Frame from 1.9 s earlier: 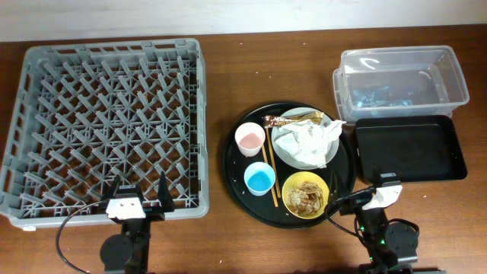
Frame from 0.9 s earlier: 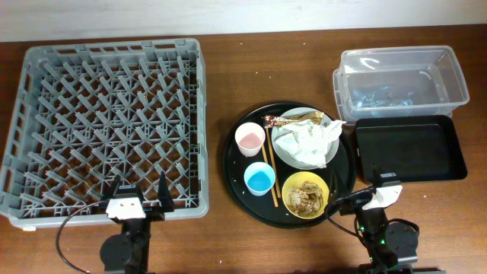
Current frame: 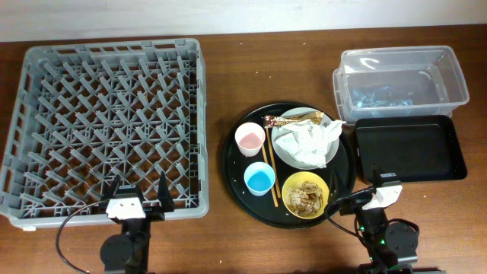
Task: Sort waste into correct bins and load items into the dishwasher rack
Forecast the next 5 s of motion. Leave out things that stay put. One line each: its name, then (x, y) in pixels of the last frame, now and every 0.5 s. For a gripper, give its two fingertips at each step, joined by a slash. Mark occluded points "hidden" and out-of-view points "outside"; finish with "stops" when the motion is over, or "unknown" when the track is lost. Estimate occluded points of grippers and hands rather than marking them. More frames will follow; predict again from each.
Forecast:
gold and brown wrapper: (294, 119) (294, 119) (294, 119) (294, 119) (294, 119) (294, 119) (299, 118) (342, 89) (378, 72) (384, 87) (384, 87)
robot's left gripper: (119, 177)/(160, 173) (123, 173)/(164, 172) (117, 153)/(166, 161) (129, 93)/(171, 100) (134, 86)/(173, 91) stops
robot's right gripper: (334, 168)/(371, 164) (335, 166)/(372, 162) (357, 154)/(406, 146) (349, 109)/(397, 97) (296, 90)/(327, 84) (280, 99)/(304, 113) (280, 118)/(299, 128) (299, 118)/(300, 118) (379, 48)/(394, 62) (296, 104)/(325, 111) (302, 141)/(315, 142)

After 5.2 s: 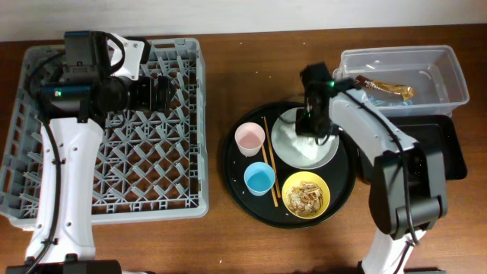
crumpled white napkin: (308, 140) (366, 68) (366, 88) (371, 82) stops
yellow bowl: (306, 195) (306, 195) (306, 195) (306, 195) (306, 195) (307, 195) (319, 187) (368, 148) (395, 129) (404, 126) (390, 161)
food scraps: (305, 198) (305, 198) (305, 198) (305, 198) (305, 198) (306, 198) (318, 190) (367, 151) (394, 150) (405, 154) (406, 154)
robot's left gripper: (133, 86)/(172, 91) (133, 86)/(172, 91) (133, 86)/(172, 91) (146, 85)/(182, 91) (208, 103)/(228, 106) (169, 97)/(202, 97) (163, 96)/(197, 96) stops
robot's right gripper: (310, 132)/(310, 132) (371, 60)/(378, 64) (317, 85)/(349, 96) (266, 113)/(300, 110) (263, 124)/(282, 123) (292, 157)/(306, 157) (289, 190)/(289, 190) (341, 143)/(341, 143) (408, 115)/(408, 115) (411, 116)/(411, 116) (393, 127)/(396, 132)

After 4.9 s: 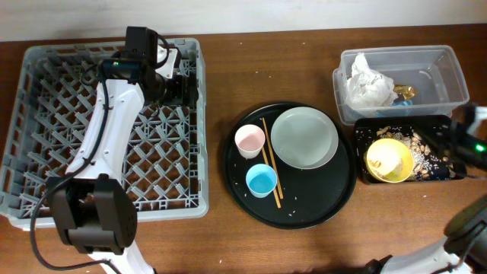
yellow bowl: (390, 161) (390, 161) (390, 161) (411, 116) (396, 120) (395, 125) (344, 167) (313, 193) stops
robot's left gripper: (162, 96)/(197, 97) (162, 96)/(197, 97) (162, 96)/(197, 97) (162, 96)/(197, 96) (162, 96)/(197, 97) (162, 96)/(197, 97) (162, 96)/(197, 96) (165, 96)/(199, 97) (175, 97)/(197, 90) (165, 96)/(190, 87) (164, 97)/(192, 86)
robot's right gripper: (418, 124)/(418, 129) (360, 140)/(374, 145) (369, 152)/(369, 152) (411, 111)/(411, 111) (403, 118)/(403, 118) (401, 122)/(401, 122) (312, 174)/(312, 174) (287, 169)/(303, 169) (269, 116)/(281, 116) (261, 126)/(275, 127) (264, 141)/(265, 140)

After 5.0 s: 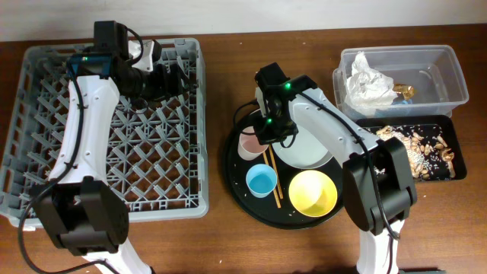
pink cup: (253, 143) (245, 66) (231, 72) (208, 70) (182, 114) (176, 143) (183, 148) stops
blue cup: (261, 180) (261, 180) (261, 180) (261, 180) (261, 180) (261, 180) (261, 180) (254, 157) (238, 105) (224, 85) (203, 72)
robot's left gripper: (164, 97)/(192, 86) (210, 71)/(212, 70) (236, 77)/(233, 78) (212, 71)/(212, 70) (158, 133)/(182, 136) (160, 140)/(185, 145) (167, 108)/(204, 112) (159, 100)/(195, 97) (212, 81)/(227, 75) (227, 69)/(224, 68) (212, 68)/(217, 67)
robot's right gripper: (264, 141)/(265, 140) (258, 65)/(258, 65) (233, 66)/(233, 66) (246, 60)/(261, 54) (294, 86)/(327, 88) (296, 89)/(330, 91) (284, 135)/(306, 134) (273, 174)/(274, 174) (248, 79)/(248, 79) (234, 63)/(234, 63) (257, 67)/(275, 70)

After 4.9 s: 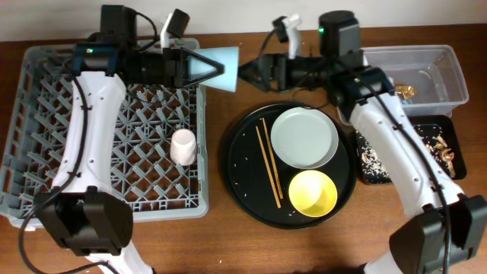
blue cup: (214, 68) (162, 84) (180, 116) stops
grey plate: (304, 138) (304, 138) (304, 138) (304, 138) (304, 138) (304, 139) (305, 113) (192, 77) (154, 66) (163, 69) (163, 69)
robot's left gripper: (224, 69)/(224, 68) (146, 82)/(170, 83) (164, 107)/(195, 111) (195, 76)/(228, 82) (271, 118)/(293, 127) (274, 122)/(291, 129) (277, 102)/(277, 102) (123, 19)/(123, 19) (131, 43)/(142, 51) (201, 62)/(239, 70) (234, 98)/(268, 109)
robot's right gripper: (238, 71)/(253, 69) (289, 98)/(320, 107) (295, 105)/(328, 113) (307, 115)/(337, 119) (361, 102)/(390, 116) (361, 105)/(391, 117) (360, 106)/(391, 118) (360, 106)/(391, 118) (361, 107)/(393, 118) (360, 108)/(392, 120) (339, 170)/(370, 178)

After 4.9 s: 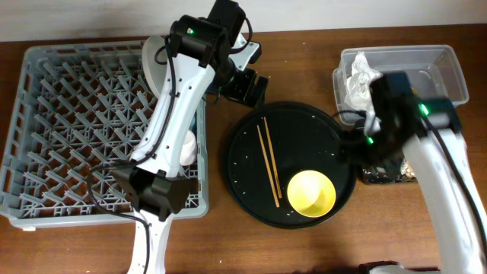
yellow bowl: (311, 193) (311, 193) (306, 187) (277, 151) (104, 116) (121, 126) (135, 134) hidden (161, 159) stops
wooden chopstick: (268, 167) (268, 167) (268, 167) (268, 167) (268, 167) (268, 167) (268, 167) (268, 167) (268, 167) (263, 167) (237, 135)
wooden chopstick: (272, 158) (272, 158) (272, 158) (272, 158) (272, 158) (272, 158) (272, 158) (272, 158) (272, 158) (279, 157) (284, 156)
robot's left gripper: (227, 92)/(263, 103) (282, 168)/(300, 178) (290, 180)/(300, 185) (265, 147)/(265, 147) (98, 119)/(98, 119) (126, 135)/(126, 135) (127, 147)/(127, 147) (126, 150)/(147, 148) (246, 126)/(263, 127) (262, 147)/(268, 147) (246, 112)/(246, 112)
robot's right gripper: (337, 161)/(369, 168) (341, 171)/(369, 184) (340, 180)/(367, 192) (333, 166)/(359, 178) (296, 140)/(320, 149) (296, 140)/(321, 149) (296, 140)/(321, 150) (296, 140)/(321, 150) (326, 110)/(353, 120) (331, 113)/(361, 124) (331, 113)/(362, 124)

